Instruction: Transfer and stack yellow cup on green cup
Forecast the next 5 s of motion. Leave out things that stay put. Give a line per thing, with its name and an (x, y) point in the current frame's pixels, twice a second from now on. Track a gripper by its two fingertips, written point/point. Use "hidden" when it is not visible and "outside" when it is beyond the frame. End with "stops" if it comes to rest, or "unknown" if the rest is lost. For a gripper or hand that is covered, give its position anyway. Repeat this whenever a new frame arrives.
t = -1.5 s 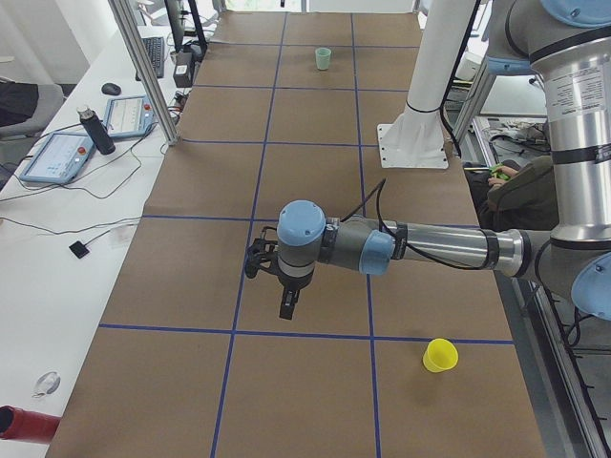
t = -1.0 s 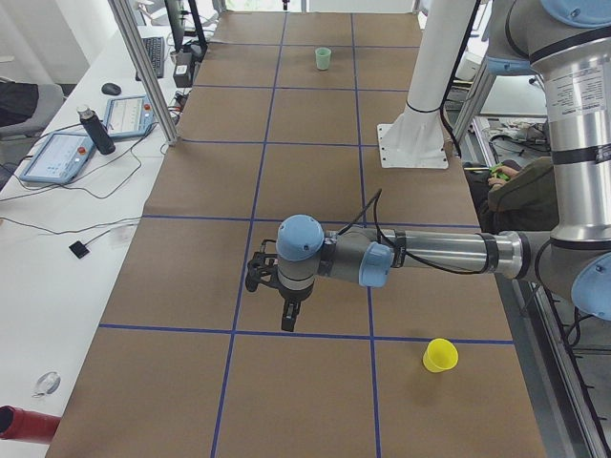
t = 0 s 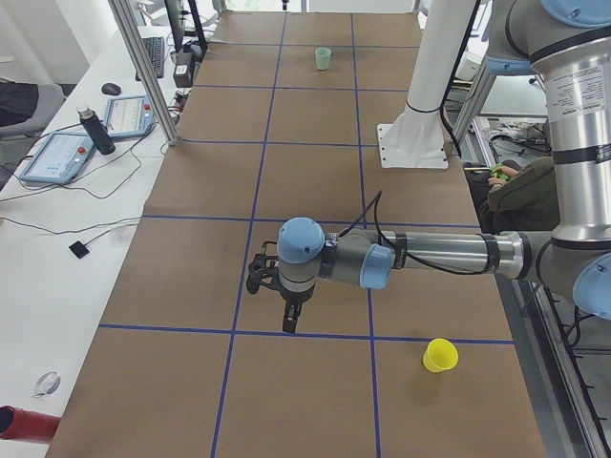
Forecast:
robot's left gripper: (291, 325)/(298, 292) (292, 329)/(300, 296) (299, 318)/(297, 286) (305, 294)/(293, 267) (331, 297)/(311, 273) (344, 298)/(322, 280) (363, 325)/(336, 312) (386, 332)/(354, 328) (416, 326)/(384, 330) (437, 326)/(406, 334) (447, 335)/(417, 345)

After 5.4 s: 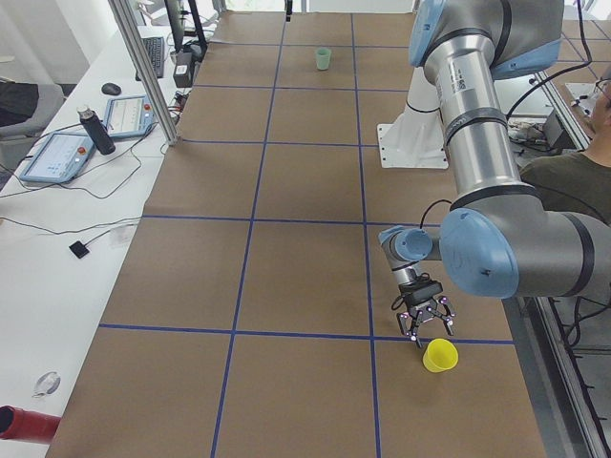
yellow cup: (440, 355) (440, 355) (441, 355) (441, 356) (438, 356) (413, 358) (388, 360) (350, 341) (293, 286) (236, 231) (229, 194)
robot's left gripper: (450, 336)/(421, 348) (451, 344)/(423, 356) (452, 353)/(424, 365) (454, 360)/(428, 370) (453, 362)/(430, 370) (447, 365)/(424, 374) (421, 369)/(396, 375) (369, 368)/(344, 368) (294, 325)/(273, 318) (241, 252)/(227, 242) (227, 184)/(221, 173)

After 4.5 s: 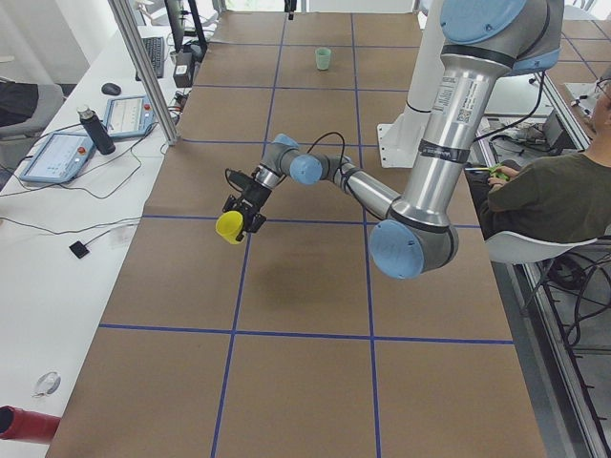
yellow cup: (231, 226) (228, 190) (226, 155) (233, 126) (250, 106) (266, 92) (276, 83) (281, 80) (282, 78) stops
robot's left gripper: (238, 245)/(225, 234) (226, 180)/(221, 168) (217, 156)/(220, 144) (229, 137)/(235, 128) (249, 108)/(258, 101) (267, 95)/(276, 88) (273, 86)/(284, 81) (275, 85)/(287, 80) (276, 85)/(287, 80) (277, 81)/(288, 76) (278, 79)/(289, 74)
robot's right gripper: (292, 23)/(288, 15) (291, 24)/(287, 18) (290, 25)/(285, 18) (288, 24)/(284, 18) (279, 29)/(275, 24) (269, 41)/(267, 37) (267, 50)/(267, 46) (271, 56)/(271, 52) (275, 62)/(274, 58) (281, 64)/(280, 60) (284, 65)/(283, 62)

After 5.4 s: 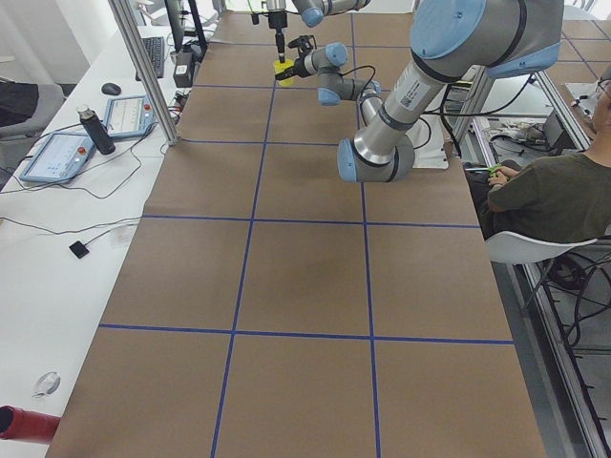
yellow cup: (284, 73) (284, 72) (284, 71) (282, 66) (280, 61) (278, 52) (286, 43) (305, 39) (318, 36) (319, 39) (320, 41)
robot's left gripper: (277, 77)/(288, 72) (277, 76)/(288, 71) (277, 76)/(288, 71) (279, 75)/(290, 70) (280, 76)/(295, 68) (277, 76)/(292, 68) (250, 98)/(264, 90) (224, 133)/(237, 121) (214, 156)/(227, 142) (213, 161)/(226, 147) (213, 161)/(226, 147)
robot's right gripper: (284, 66)/(284, 64) (286, 66)/(286, 65) (287, 67)/(287, 66) (287, 67)/(287, 67) (284, 62)/(285, 62) (280, 45)/(280, 45) (293, 38)/(293, 37) (313, 34)/(313, 33) (322, 34)/(322, 33) stops

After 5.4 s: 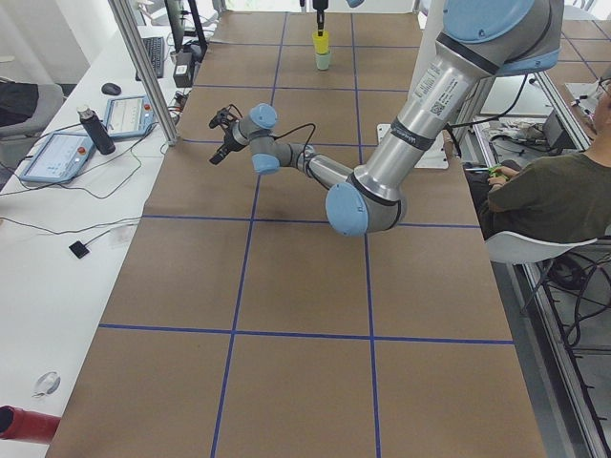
yellow cup: (321, 42) (321, 42) (322, 43) (322, 48) (322, 52) stops
robot's left gripper: (213, 161)/(226, 147) (212, 161)/(225, 147) (212, 161)/(225, 147) (212, 162)/(225, 147) (211, 164)/(224, 149) (203, 199)/(216, 181) (195, 244)/(204, 223) (198, 277)/(204, 250) (200, 288)/(205, 256) (213, 315)/(226, 282) (230, 334)/(239, 300)
robot's right gripper: (322, 39)/(322, 39) (322, 40)/(322, 39) (322, 40)/(322, 40) (323, 41)/(323, 39) (322, 42)/(321, 35) (309, 39)/(309, 31) (292, 29)/(294, 21) (281, 23)/(284, 15) (273, 23)/(277, 15) (275, 15)/(279, 7) (285, 9)/(288, 1)

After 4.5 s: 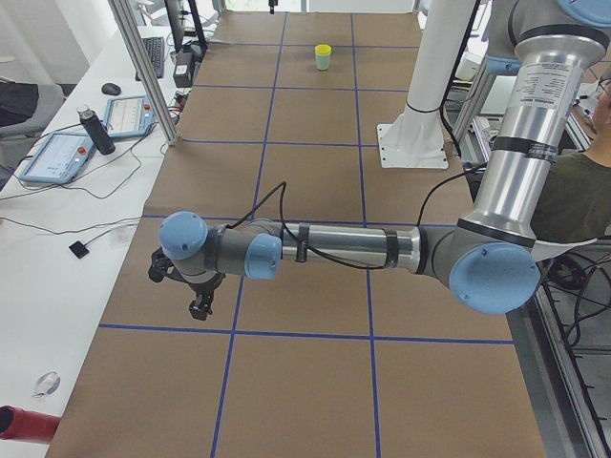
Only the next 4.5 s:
robot's left gripper: (216, 319)/(228, 286) (230, 334)/(239, 300) (232, 330)/(242, 296) (233, 325)/(244, 292) (237, 327)/(247, 294) (237, 328)/(247, 294) (237, 328)/(247, 294) (237, 327)/(247, 294) (238, 327)/(248, 293) (248, 323)/(255, 289)
robot's right gripper: (276, 14)/(279, 6) (286, 9)/(289, 1) (290, 10)/(293, 3) (291, 10)/(294, 4) (291, 10)/(294, 3) (290, 10)/(294, 4) (290, 11)/(294, 4) (290, 10)/(294, 4) (291, 11)/(294, 4) (292, 16)/(295, 9)

